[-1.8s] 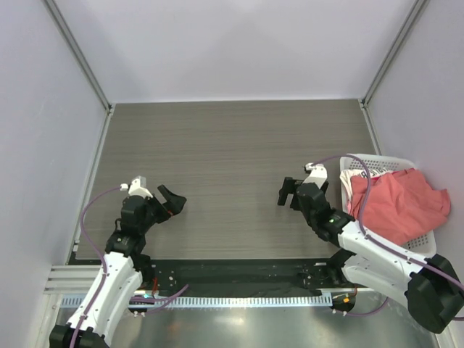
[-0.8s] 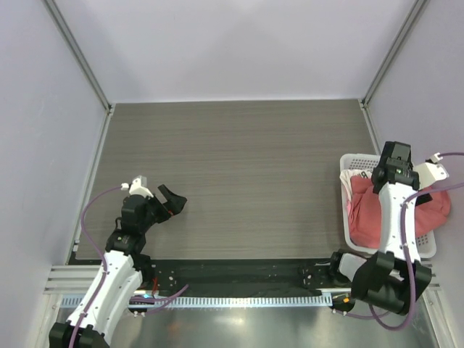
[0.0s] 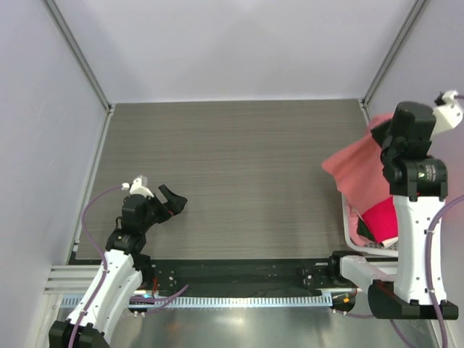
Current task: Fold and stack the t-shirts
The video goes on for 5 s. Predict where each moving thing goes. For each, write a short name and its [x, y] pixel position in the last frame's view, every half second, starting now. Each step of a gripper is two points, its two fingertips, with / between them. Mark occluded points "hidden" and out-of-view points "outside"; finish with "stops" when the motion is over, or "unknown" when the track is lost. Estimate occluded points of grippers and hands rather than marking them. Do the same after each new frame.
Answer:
salmon pink t-shirt: [372, 164] [271, 131] [217, 183] [233, 199] [233, 199] [237, 198] [240, 197] [242, 197] [245, 197] [233, 196] [227, 200]
robot's left gripper: [167, 208]/[185, 199] [167, 208]/[185, 199] [167, 207]/[185, 199] [167, 209]/[185, 200] [167, 208]/[185, 199] [167, 209]/[185, 199] [172, 202]/[188, 190] [181, 198]/[198, 189] [193, 191]/[194, 191] [168, 179]/[168, 178] [161, 166]/[161, 166]
robot's right gripper: [385, 124]/[385, 124] [256, 80]/[256, 80] [251, 130]/[268, 128] [252, 201]/[271, 194] [218, 206]/[235, 196] [254, 178]/[254, 178] [301, 177]/[302, 177] [311, 176]/[312, 176] [316, 177]/[317, 177] [319, 176]/[319, 176] [313, 180]/[314, 180]

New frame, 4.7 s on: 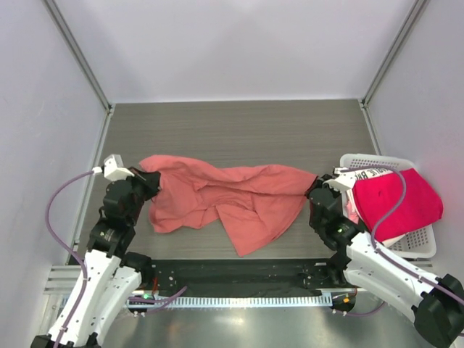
salmon pink t-shirt: [227, 197] [226, 202] [226, 203] [226, 203] [226, 203] [225, 203] [224, 203] [219, 200] stops
robot's left gripper: [158, 172]/[158, 172] [157, 164]/[163, 159] [147, 192]/[164, 177] [154, 212]/[165, 201] [162, 205]/[162, 204] [159, 195]/[159, 195] [148, 180]/[148, 180] [140, 143]/[140, 142] [144, 132]/[144, 132] [146, 127]/[146, 127] [144, 133]/[144, 133]
robot's right gripper: [318, 177]/[318, 177] [311, 178]/[312, 178] [314, 179]/[314, 179] [314, 179]/[314, 180] [314, 179]/[314, 180] [313, 180]/[313, 180] [298, 177]/[314, 182] [300, 183]/[314, 190] [292, 194]/[304, 200] [295, 199]/[299, 201] [295, 182]/[296, 183]

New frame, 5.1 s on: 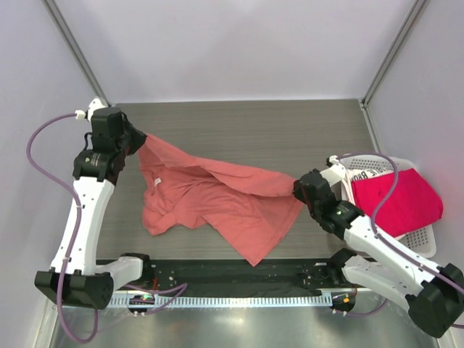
salmon pink t-shirt: [218, 199] [218, 201] [218, 201] [218, 201] [218, 201] [218, 201] [218, 201] [218, 201] [219, 197] [218, 190] [212, 182]
robot's left gripper: [142, 133]/[143, 133] [149, 139]/[149, 139] [147, 141]/[147, 141] [147, 140]/[147, 140] [147, 140]/[147, 140] [147, 140]/[147, 140] [147, 140]/[147, 140] [147, 140]/[147, 140] [147, 140]/[147, 140] [140, 126]/[140, 126] [41, 120]/[41, 120]
robot's right gripper: [296, 183]/[297, 183] [281, 181]/[298, 190] [284, 208]/[296, 214] [282, 214]/[292, 218] [282, 214]/[285, 215] [284, 212]/[285, 212] [281, 211]/[288, 214] [283, 216]/[285, 217] [279, 185]/[279, 185] [289, 118]/[289, 118] [380, 120]/[380, 120]

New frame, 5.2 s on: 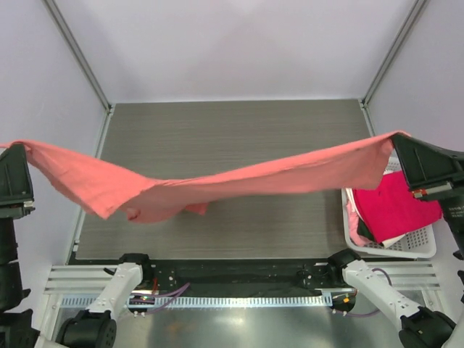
salmon pink t-shirt: [210, 179] [215, 158] [218, 127] [218, 105] [215, 161] [215, 167] stops
robot's left gripper: [23, 135]/[23, 135] [117, 83]/[117, 83] [83, 9]/[83, 9] [130, 115]/[130, 115] [138, 185]/[138, 185] [139, 198]/[139, 197] [139, 198]/[139, 198] [139, 198]/[139, 198] [138, 199]/[138, 199] [134, 196]/[134, 196] [128, 198]/[128, 198]
robot's right gripper: [391, 127]/[391, 126] [302, 106]/[302, 106] [337, 27]/[337, 27] [304, 121]/[305, 121] [302, 174]/[308, 181] [287, 206]/[296, 210] [292, 211]/[300, 215] [289, 211]/[294, 213] [290, 213]/[290, 213] [294, 222]/[294, 222] [301, 228]/[301, 228]

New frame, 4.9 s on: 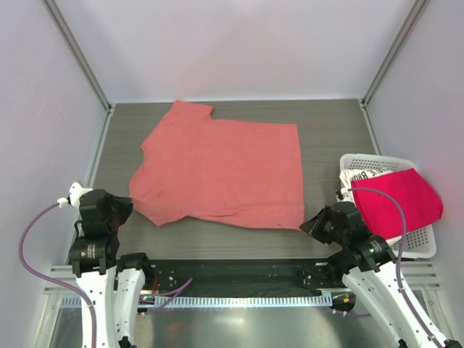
salmon pink t-shirt: [218, 169] [217, 168] [217, 162] [218, 158] [219, 156] [219, 155] [218, 154] [218, 153] [221, 154] stops
robot's left gripper: [128, 198]/[128, 198] [130, 192]/[130, 192] [130, 163]/[130, 162] [139, 143]/[139, 142] [148, 133]/[157, 116] [139, 159]/[152, 137] [143, 199]/[155, 179] [145, 203]/[156, 184] [147, 198]/[154, 184] [145, 191]/[145, 191] [142, 175]/[142, 175]
robot's right gripper: [301, 227]/[301, 227] [300, 226]/[301, 226] [302, 195]/[302, 195] [307, 176]/[307, 176] [296, 161]/[304, 166] [291, 188]/[301, 194] [296, 198]/[305, 205] [304, 181]/[305, 181] [308, 190]/[308, 190] [307, 189]/[308, 189] [314, 169]/[315, 170]

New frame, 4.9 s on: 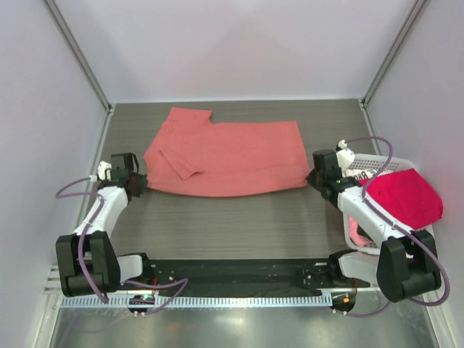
salmon pink t-shirt: [222, 155] [224, 169] [225, 182] stops
robot's left gripper: [144, 184]/[144, 184] [140, 193]/[140, 192] [136, 229]/[144, 206] [126, 187]/[140, 165] [144, 132]/[157, 113] [156, 123]/[169, 108] [158, 124]/[172, 112] [167, 126]/[176, 118] [174, 126]/[174, 126] [170, 128]/[170, 128] [165, 124]/[165, 124]
robot's right gripper: [313, 178]/[313, 178] [316, 184]/[317, 184] [313, 200]/[319, 205] [312, 166]/[322, 172] [298, 137]/[308, 142] [293, 134]/[303, 138] [295, 137]/[296, 137] stops

